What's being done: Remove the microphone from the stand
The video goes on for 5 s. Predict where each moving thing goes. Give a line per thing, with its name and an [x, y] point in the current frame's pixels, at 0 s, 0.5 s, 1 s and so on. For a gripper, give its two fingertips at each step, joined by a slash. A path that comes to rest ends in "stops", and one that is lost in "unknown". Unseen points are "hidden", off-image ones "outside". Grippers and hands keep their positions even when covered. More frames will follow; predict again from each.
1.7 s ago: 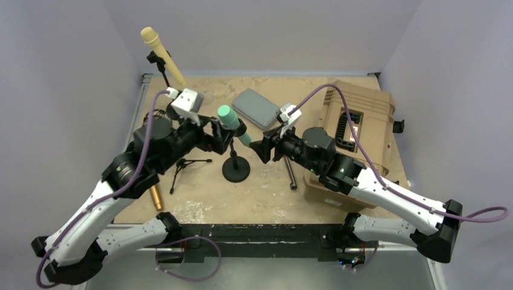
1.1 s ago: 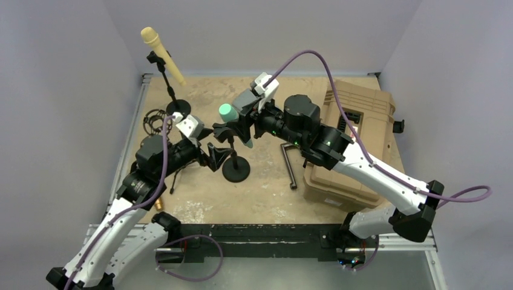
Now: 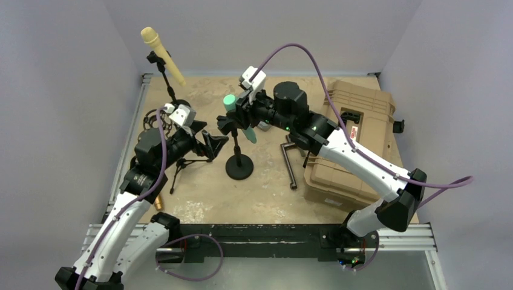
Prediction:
green microphone: [240, 119] [240, 119] [240, 119] [240, 119] [240, 118] [240, 118] [240, 118] [241, 116] [241, 114] [240, 99] [253, 84]
robot's left gripper: [207, 123]/[228, 137] [223, 125]/[236, 138] [223, 125]/[232, 133] [224, 126]/[232, 134] [219, 124]/[232, 137] [223, 122]/[231, 128] [222, 124]/[230, 131] [219, 126]/[233, 138] [223, 117]/[235, 128] [227, 126]/[232, 131] [222, 123]/[229, 129]
robot's right gripper: [229, 111]/[236, 103] [228, 111]/[231, 102] [228, 112]/[231, 102] [232, 111]/[236, 102] [232, 111]/[237, 102] [232, 110]/[238, 101] [232, 110]/[237, 101] [233, 108]/[238, 99] [233, 108]/[238, 99] [232, 101]/[237, 92] [254, 72]/[264, 64]

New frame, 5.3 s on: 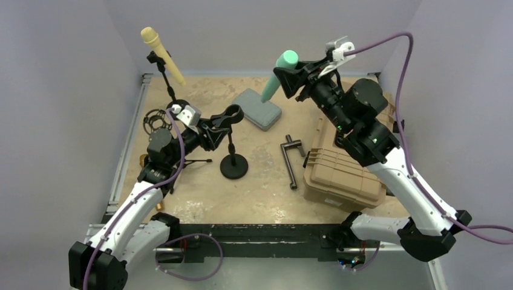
green microphone: [279, 76] [274, 136] [274, 168] [276, 173] stops
robot's left gripper: [219, 121]/[228, 128] [216, 122]/[226, 128] [212, 121]/[228, 131] [207, 119]/[224, 131] [205, 119]/[222, 132] [203, 121]/[220, 133] stops
robot's right gripper: [277, 67]/[288, 62] [266, 130]/[275, 126] [261, 151]/[270, 148] [264, 155]/[273, 153] [263, 154]/[272, 151] [257, 145]/[274, 141] [241, 132]/[255, 127] [220, 124]/[235, 124] [217, 124]/[228, 126] [221, 124]/[228, 126] [223, 134]/[229, 136]

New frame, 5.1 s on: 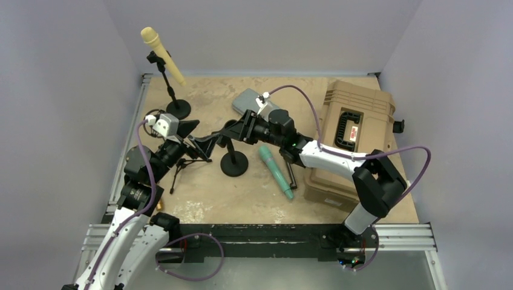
pale yellow microphone: [163, 56] [163, 56] [163, 56] [163, 56] [163, 56] [164, 56] [165, 56] hidden hidden [192, 68] [212, 94]
black round-base stand with ring holder: [233, 151] [240, 131] [245, 123] [249, 131] stops
black round-base stand with spring clip: [170, 88] [170, 88] [170, 88] [170, 88] [170, 88] [170, 88] [171, 88] [167, 89] [173, 95] [193, 102] [212, 129]
robot's left gripper: [200, 121]/[219, 133] [193, 120]/[214, 131] [181, 119]/[206, 124] [159, 93]/[190, 91] [144, 67]/[173, 58] [140, 62]/[166, 54] [145, 55]/[166, 48] [152, 49]/[161, 46] [161, 51]/[171, 50] [182, 57]/[192, 56] [203, 85]/[213, 85]
robot's right gripper: [224, 132]/[230, 134] [227, 109]/[232, 112] [230, 103]/[237, 105] [238, 109]/[252, 110] [254, 109]/[269, 108] [266, 114]/[282, 111] [269, 117]/[286, 113] [269, 118]/[286, 115] [269, 121]/[286, 118] stops

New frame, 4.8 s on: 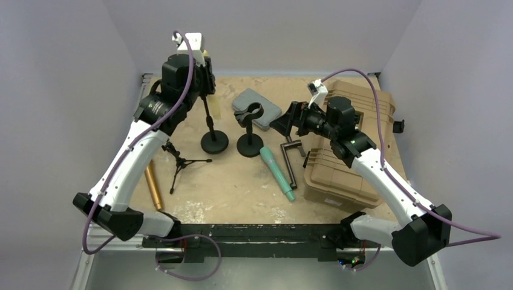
pale yellow microphone: [211, 84] [214, 116] [223, 131] [230, 137] [232, 139] [243, 132] [250, 129] [253, 129] stops
black round-base stand with spring clip: [209, 119] [219, 150] [224, 162] [227, 162] [228, 163] [234, 162] [242, 163] [248, 166] stops
robot's left gripper: [202, 76]/[212, 76] [207, 107]/[216, 108] [215, 125]/[225, 126] [211, 128]/[238, 135] [191, 121]/[219, 137] [192, 125]/[221, 137] [186, 125]/[214, 135] [200, 134]/[223, 149] [230, 141]/[247, 159] [238, 139]/[249, 151] [241, 138]/[247, 144]
robot's right gripper: [270, 123]/[287, 120] [270, 125]/[287, 121] [252, 138]/[270, 130] [243, 153]/[259, 138] [232, 160]/[252, 144] [240, 153]/[262, 139] [252, 147]/[273, 131] [239, 125]/[260, 106] [237, 122]/[254, 107] [239, 119]/[250, 108] [239, 118]/[250, 108]

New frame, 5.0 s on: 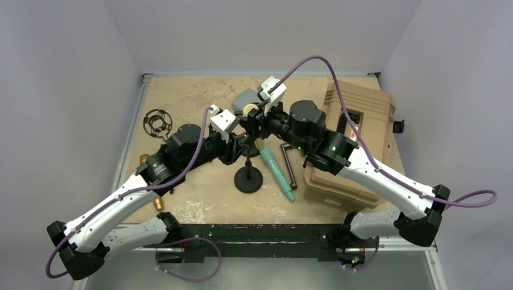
pale yellow microphone: [255, 126] [255, 121] [273, 120] [276, 140] [276, 164] [275, 188] stops
black round-base stand with spring clip: [248, 164] [247, 163] [230, 162] [226, 162] [226, 161] [225, 161] [225, 163] [225, 163] [225, 163] [225, 163] [226, 167]
robot's left gripper: [241, 138]/[248, 144] [236, 140]/[242, 146] [218, 143]/[226, 149] [213, 144]/[222, 151] [203, 140]/[221, 154] [189, 131]/[215, 143] [182, 129]/[209, 141] [177, 125]/[205, 135] stops
robot's right gripper: [239, 118]/[250, 108] [240, 113]/[252, 103] [266, 104]/[280, 98] [247, 161]/[257, 153] [247, 170]/[257, 164] [251, 176]/[262, 169] [249, 171]/[265, 161] [228, 163]/[244, 154] [212, 143]/[224, 140] [213, 137]/[220, 137] [215, 149]/[222, 148]

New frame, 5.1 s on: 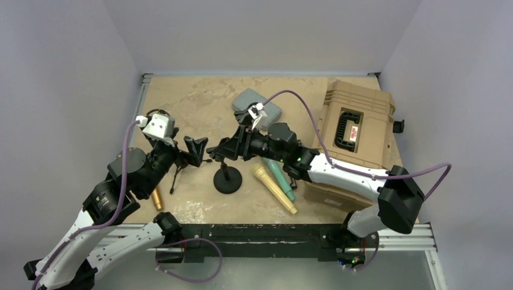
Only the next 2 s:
robot's left gripper: [180, 128]/[207, 137] [181, 128]/[208, 137] [178, 127]/[205, 136] [157, 123]/[186, 132] [139, 121]/[169, 129]
robot's right gripper: [215, 152]/[223, 150] [216, 162]/[227, 159] [235, 154]/[253, 147] [298, 118]/[324, 113] [347, 118]/[374, 118]

